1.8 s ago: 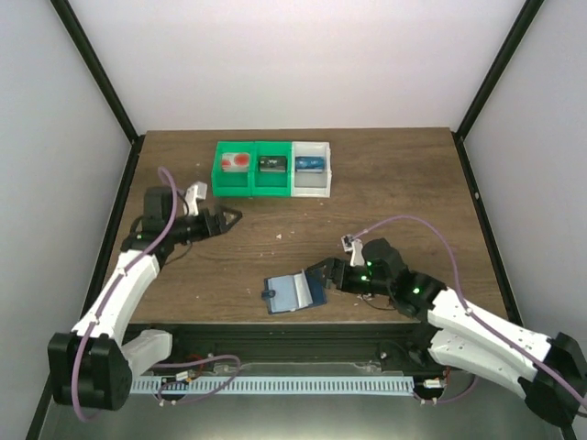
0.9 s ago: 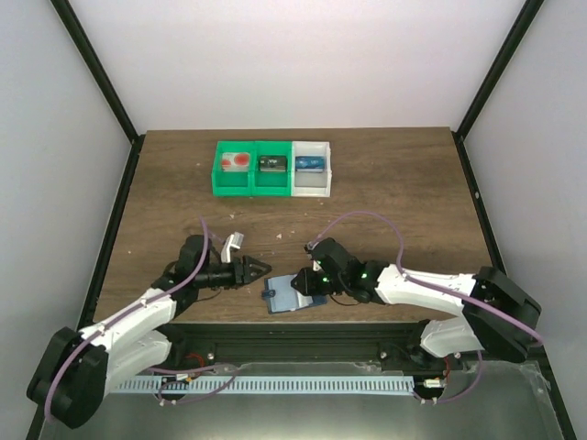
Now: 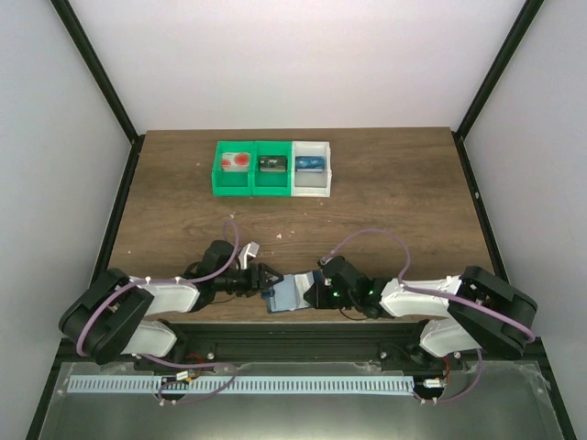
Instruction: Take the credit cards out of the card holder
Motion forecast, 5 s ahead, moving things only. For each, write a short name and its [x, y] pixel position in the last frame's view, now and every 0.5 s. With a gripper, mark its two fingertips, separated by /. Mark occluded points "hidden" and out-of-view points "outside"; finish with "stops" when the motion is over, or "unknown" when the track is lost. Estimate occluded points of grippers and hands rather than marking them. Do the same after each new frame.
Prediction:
robot's left gripper: [275, 283]/[285, 278] [278, 280]/[288, 275] [282, 281]/[290, 277] [275, 282]/[287, 278] [276, 284]/[288, 280] [279, 284]/[290, 279] [284, 284]/[295, 279] [283, 283]/[295, 279] [281, 282]/[294, 279] [298, 293]/[309, 289] [306, 286]/[316, 281]

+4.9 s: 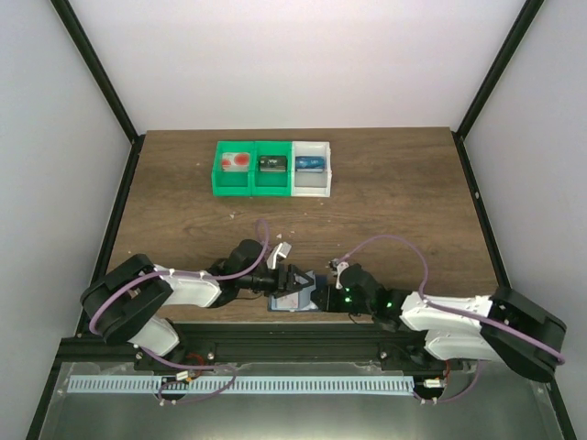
pale pink credit card: [288, 292] [288, 292] [288, 292] [287, 292] [287, 292] [288, 292] [290, 292] [296, 291] [306, 291] stops
robot's left gripper: [305, 287]/[316, 282] [308, 282]/[320, 277] [285, 276]/[302, 270] [280, 282]/[298, 275] [280, 284]/[297, 277] [280, 279]/[298, 273] [284, 281]/[300, 274] [292, 280]/[300, 277] [303, 286]/[308, 284] [298, 286]/[305, 283] [297, 287]/[304, 284]
robot's right gripper: [316, 284]/[320, 286] [324, 273]/[328, 276] [318, 281]/[322, 284] [303, 278]/[308, 281] [302, 283]/[305, 285] [306, 284]/[306, 284] [305, 284]/[306, 284] [309, 283]/[311, 284] [322, 274]/[325, 275] [326, 273]/[329, 276] [318, 280]/[322, 282]

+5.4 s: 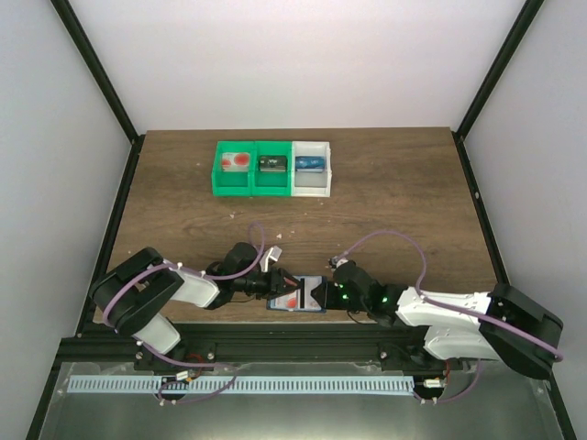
pale pink credit card: [310, 292] [310, 293] [310, 293] [310, 293] [310, 293] [306, 291] [300, 287] [287, 268] [289, 265] stops
robot's left gripper: [297, 289]/[304, 285] [297, 290]/[305, 287] [299, 291]/[307, 288] [301, 292]/[307, 289] [303, 292]/[306, 290] [305, 291]/[305, 291] [297, 286]/[297, 286] [283, 269]/[283, 269] [285, 266]/[285, 266] stops
robot's right gripper: [319, 281]/[323, 283] [322, 285]/[326, 287] [322, 286]/[326, 288] [323, 286]/[325, 288] [322, 286]/[325, 288] [323, 286]/[325, 288] [326, 285]/[330, 287] [321, 268]/[325, 267] [310, 269]/[320, 258] [306, 269]/[318, 251] [303, 276]/[312, 259]

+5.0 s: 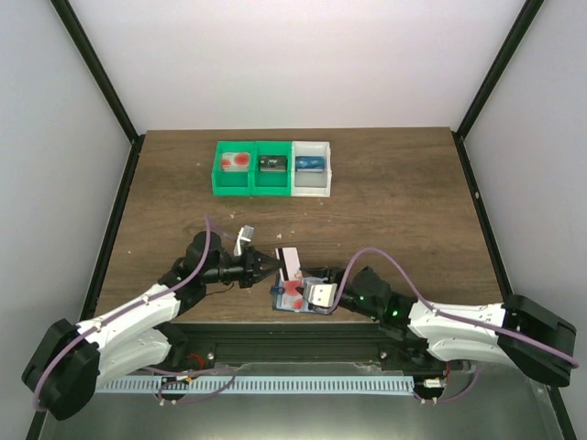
pale pink credit card: [289, 264] [287, 266] [288, 266] [286, 255] [298, 250] [303, 247] [297, 248] [289, 249] [285, 244] [256, 208] [230, 177]
robot's left gripper: [285, 264]/[285, 264] [284, 266]/[284, 266] [281, 268]/[286, 260] [269, 247]/[274, 246] [266, 242]/[273, 244] [275, 253]/[275, 252] [276, 252]/[275, 251] [277, 252]/[277, 252] [279, 250]/[279, 250] [253, 214]/[253, 214] [221, 175]/[221, 175]
robot's right gripper: [302, 275]/[311, 259] [301, 269]/[306, 261] [304, 261]/[304, 261] [301, 249]/[301, 249] [322, 244]/[322, 244] [325, 243]/[325, 243] [319, 244]/[319, 244] [310, 245]/[310, 245] [316, 242]/[315, 254] [332, 251]/[337, 261] [339, 255]/[347, 263]

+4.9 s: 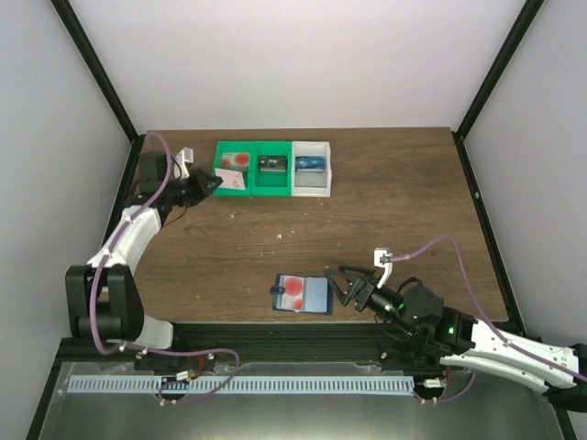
pale pink credit card: [230, 180] [227, 167] [230, 170] [231, 170] [233, 170] [235, 172] [235, 179] stops
robot's left gripper: [222, 179]/[222, 179] [220, 165]/[220, 165] [224, 167]/[224, 167] [225, 168]/[225, 168] [226, 168]/[226, 168] [227, 168]/[229, 166] [218, 168]/[226, 164] [216, 172]/[226, 166] [241, 212]/[247, 210] [252, 255]/[255, 254] [268, 273]/[270, 273]
robot's right gripper: [339, 254]/[346, 263] [340, 255]/[348, 262] [337, 256]/[347, 263] [335, 256]/[346, 264] [336, 255]/[346, 263] [336, 255]/[347, 263] [344, 250]/[355, 262] [361, 246]/[371, 263] [332, 263]/[343, 270] [315, 278]/[323, 281] [310, 282]/[317, 286]

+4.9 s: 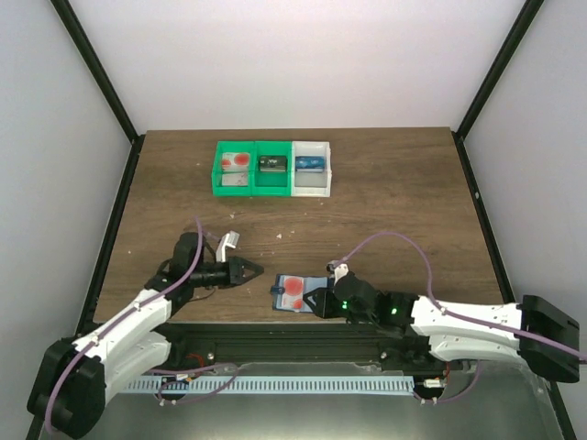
robot's left gripper: [263, 271]/[265, 270] [276, 287]/[278, 287] [280, 294]/[282, 294] [281, 298]/[283, 297] [279, 298]/[282, 297] [279, 294]/[283, 293] [278, 298]/[280, 298] [276, 300]/[277, 300] [281, 293]/[282, 293] [286, 301]/[286, 301] [286, 301]/[286, 301]

